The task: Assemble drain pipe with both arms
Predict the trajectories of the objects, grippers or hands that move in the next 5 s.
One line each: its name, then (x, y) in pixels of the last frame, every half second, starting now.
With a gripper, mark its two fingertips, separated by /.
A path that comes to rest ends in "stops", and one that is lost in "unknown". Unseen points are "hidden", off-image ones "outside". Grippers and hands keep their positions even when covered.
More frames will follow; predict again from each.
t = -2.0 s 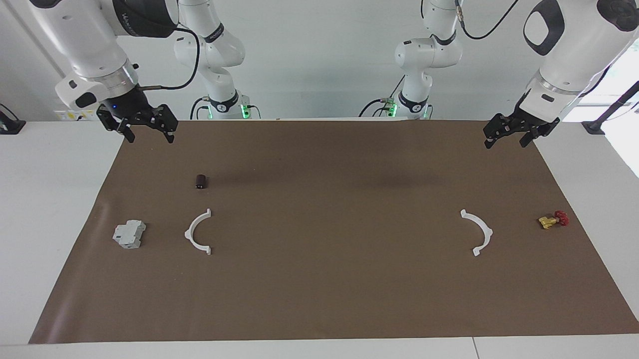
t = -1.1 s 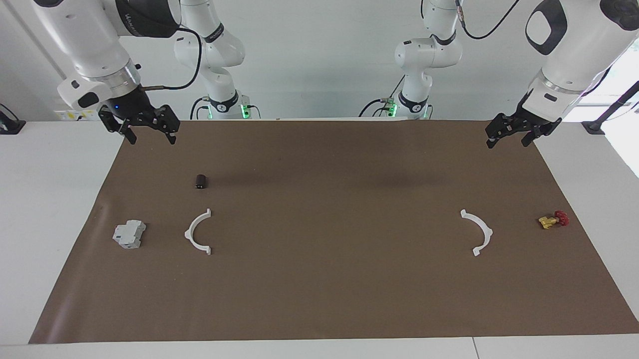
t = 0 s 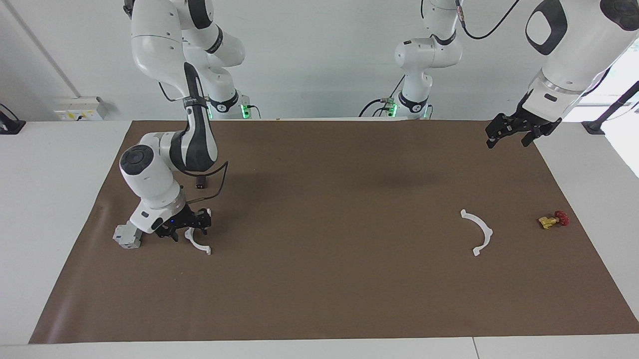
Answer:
white half-ring pipe clamp: (199, 231) (199, 231) (202, 231) (287, 215) (308, 217) (304, 220) stops
robot's left gripper: (492, 145)/(525, 143) (492, 145)/(525, 143) (492, 145)/(525, 143) (492, 145)/(525, 143) (492, 145)/(525, 143) (491, 144)/(524, 142) (493, 143)/(526, 141) (488, 176)/(519, 174) (473, 213)/(499, 212) (474, 228)/(496, 227) (483, 230)/(494, 229)
robot's right gripper: (176, 239)/(204, 233) (179, 240)/(199, 234) (189, 238)/(196, 237) (278, 220)/(284, 220) (295, 222)/(301, 222) (291, 224)/(298, 224) (290, 226)/(296, 225) (290, 226)/(296, 225) (276, 218)/(295, 217) (210, 159)/(245, 161) (171, 134)/(208, 136)

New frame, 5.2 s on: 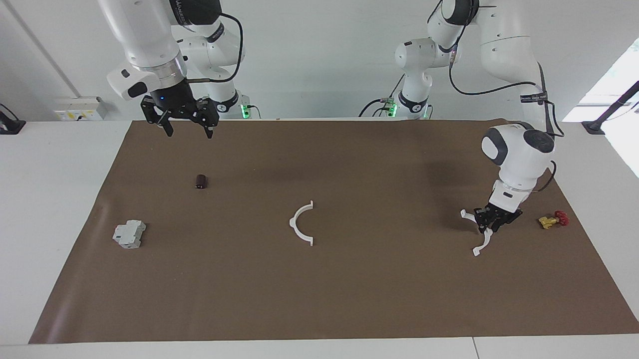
white half-ring pipe clamp: (478, 232) (460, 229) (411, 227) (358, 228) (343, 228) (331, 225) (327, 223) stops
robot's left gripper: (486, 231)/(492, 230) (479, 225)/(485, 225) (411, 220)/(417, 219) (362, 226)/(368, 224) (347, 225)/(353, 225) (337, 223)/(343, 223) (333, 222)/(338, 222) stops
robot's right gripper: (166, 136)/(203, 137) (161, 136)/(197, 138) (151, 136)/(187, 138) (145, 137)/(181, 138) (130, 138)/(167, 138) stops

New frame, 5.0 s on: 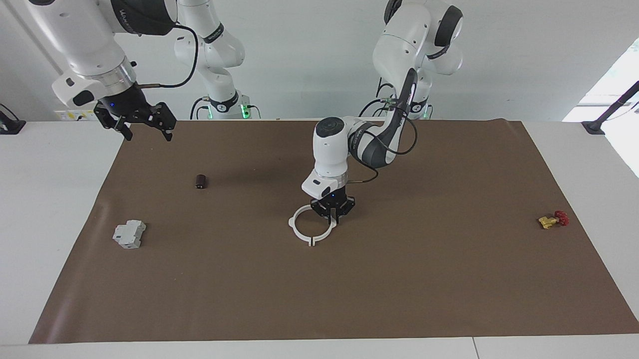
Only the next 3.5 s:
robot's left gripper: (331, 222)/(336, 221) (330, 222)/(336, 221) (329, 222)/(335, 222) (322, 221)/(340, 220) (339, 226)/(366, 222) (414, 213)/(444, 208) (460, 187)/(491, 184) (495, 160)/(528, 157)

